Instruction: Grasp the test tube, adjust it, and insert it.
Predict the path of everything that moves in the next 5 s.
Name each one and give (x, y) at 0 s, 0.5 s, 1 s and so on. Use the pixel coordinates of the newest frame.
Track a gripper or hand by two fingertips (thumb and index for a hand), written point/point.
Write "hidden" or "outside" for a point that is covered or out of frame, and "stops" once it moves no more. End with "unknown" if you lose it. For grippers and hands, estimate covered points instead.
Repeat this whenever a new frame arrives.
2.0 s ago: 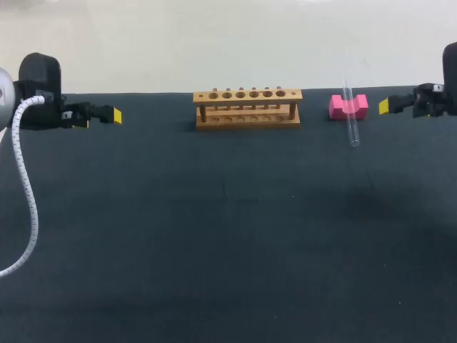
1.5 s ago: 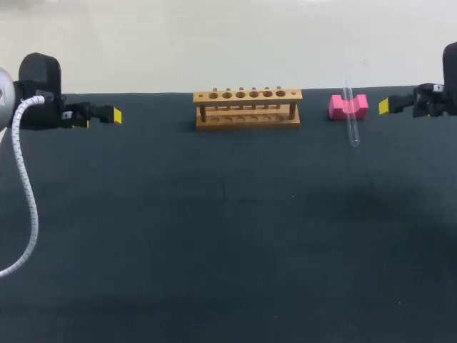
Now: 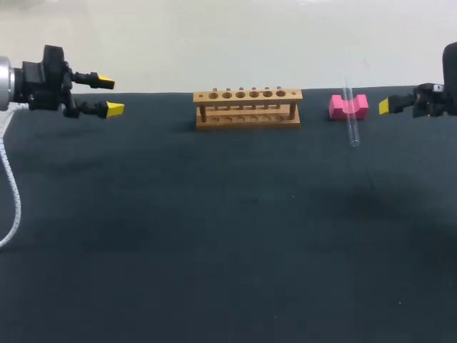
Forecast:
robot's left gripper: (114, 86)/(122, 110) (131, 89)/(135, 111) (142, 90)/(146, 112) (148, 99)/(149, 106) (148, 101)/(148, 105) (147, 93)/(149, 114) stops
robot's right gripper: (381, 111)/(413, 114) (381, 111)/(413, 114) (381, 111)/(413, 114) (381, 111)/(413, 114) (381, 111)/(413, 114) (381, 111)/(413, 114) (380, 110)/(412, 113) (363, 111)/(397, 112) (350, 111)/(387, 112) (344, 113)/(383, 113) (341, 117)/(379, 114)

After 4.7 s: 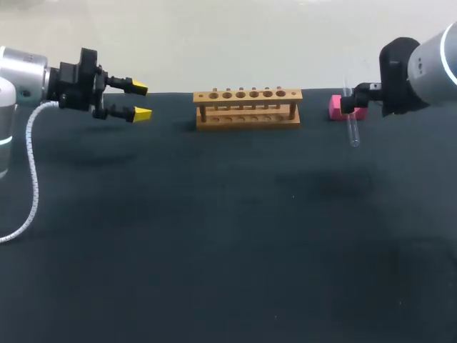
robot's right gripper: (343, 113)/(383, 113) (346, 120)/(382, 116) (348, 121)/(386, 116) (345, 124)/(382, 116) (338, 119)/(377, 110) (338, 120)/(377, 111) (338, 120)/(377, 111) (336, 122)/(376, 115) (330, 122)/(368, 119) stops

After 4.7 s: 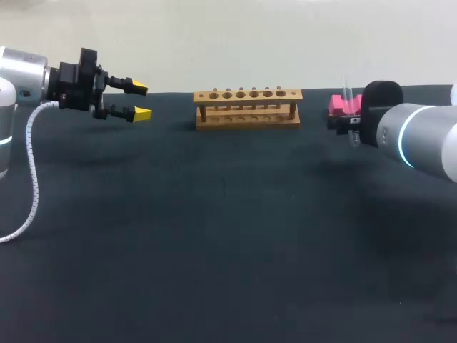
clear glass test tube: (351, 110) (351, 110) (351, 110) (351, 110) (351, 110) (350, 109) (350, 108) (350, 105) (338, 106) (318, 106) (297, 106)
robot's right gripper: (332, 121)/(368, 119) (330, 123)/(365, 120) (332, 122)/(364, 121) (337, 124)/(360, 123) (339, 124)/(357, 123) (344, 124)/(352, 124) (346, 121)/(354, 121) (347, 118)/(355, 118) (334, 115)/(343, 115) (309, 118)/(318, 118) (288, 117)/(297, 118)

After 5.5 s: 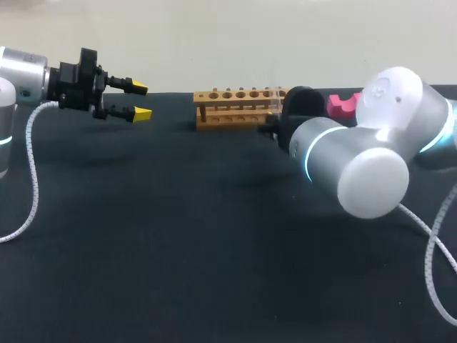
clear glass test tube: (276, 105) (274, 105) (272, 106) (270, 105) (270, 106) (272, 106) (278, 103) (289, 102) (300, 101) (305, 101) (306, 101)
robot's right gripper: (270, 118)/(279, 118) (268, 119)/(276, 120) (265, 122)/(274, 122) (263, 124)/(271, 125) (263, 128)/(270, 128) (263, 129)/(270, 130) (268, 123)/(276, 123) (280, 122)/(289, 123) (290, 125)/(299, 126) (294, 123)/(304, 124) (294, 123)/(304, 124)

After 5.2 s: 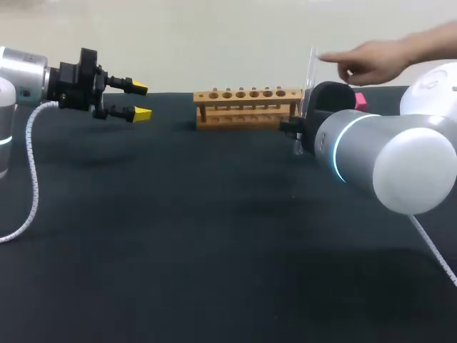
clear glass test tube: (306, 101) (303, 104) (303, 104) (297, 106) hidden (278, 100) (275, 97) (273, 99) (272, 103) (272, 101) (275, 96)
human hand: (350, 80)/(318, 57) (340, 86)/(303, 64) (379, 76)/(356, 49) outside outside outside outside outside outside outside outside
robot's right gripper: (294, 123)/(304, 124) (294, 123)/(304, 124) (294, 123)/(304, 124) (285, 124)/(295, 124) (275, 121)/(284, 120) (271, 121)/(280, 120) (270, 119)/(279, 118) (270, 123)/(279, 122) (270, 127)/(278, 127) (267, 127)/(276, 127) (267, 118)/(276, 119)

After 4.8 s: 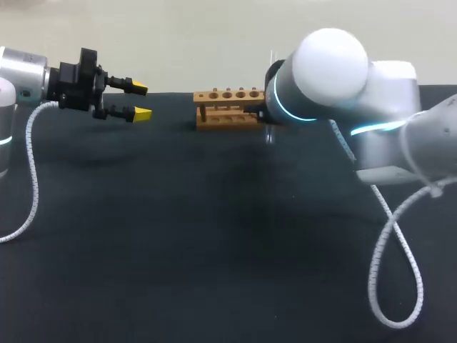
clear glass test tube: (272, 98) (280, 94) (283, 93) (284, 93) (285, 87) (280, 74) (276, 61) (274, 52) (275, 49) (275, 50) (275, 54)
robot's right gripper: (264, 120)/(273, 120) (271, 116)/(281, 117) (273, 117)/(283, 118) (274, 117)/(284, 118) (275, 111)/(284, 112) (271, 96)/(280, 97) (266, 78)/(276, 78) (265, 69)/(274, 69) stops

